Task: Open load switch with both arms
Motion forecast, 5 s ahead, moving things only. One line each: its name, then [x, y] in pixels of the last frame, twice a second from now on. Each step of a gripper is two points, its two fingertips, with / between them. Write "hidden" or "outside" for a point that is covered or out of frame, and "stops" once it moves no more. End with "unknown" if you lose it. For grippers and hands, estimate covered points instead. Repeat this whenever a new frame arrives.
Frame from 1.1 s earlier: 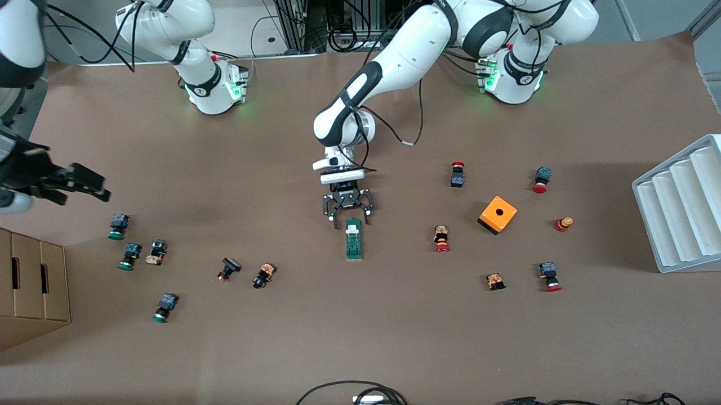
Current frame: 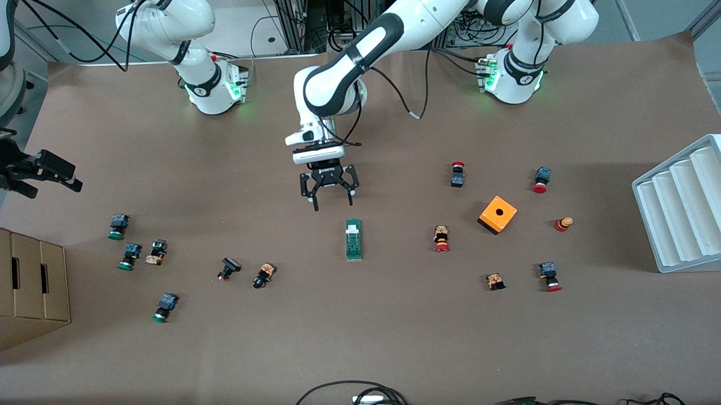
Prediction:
robot's left gripper: [318, 211]/[350, 206] [312, 198]/[346, 193] [329, 207]/[367, 203] [341, 207]/[380, 205] [360, 213]/[405, 213] [394, 222]/[442, 225] [431, 228]/[481, 232] [495, 228]/[544, 228] [579, 228]/[623, 221] [630, 194]/[673, 184] [655, 170]/[699, 158]
robot's right gripper: [39, 195]/[80, 189] [38, 198]/[81, 192] [38, 204]/[81, 199] [34, 208]/[78, 202] stops

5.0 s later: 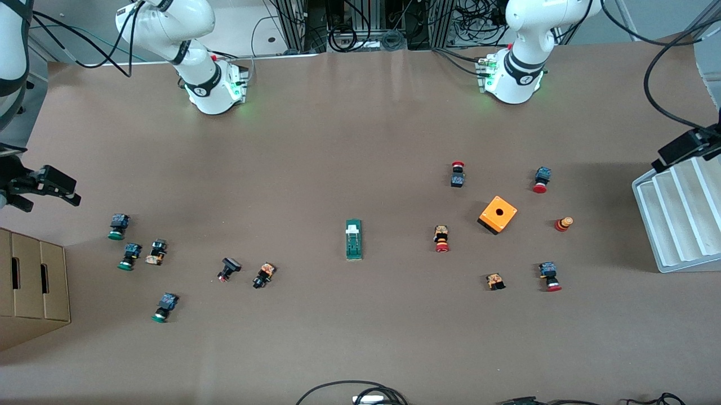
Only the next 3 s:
robot's left gripper: [656, 169]/[700, 157] [646, 164]/[689, 153] [625, 171]/[668, 162] [630, 173]/[673, 164] [616, 176]/[663, 169] [629, 176]/[675, 170] [629, 176]/[675, 171]

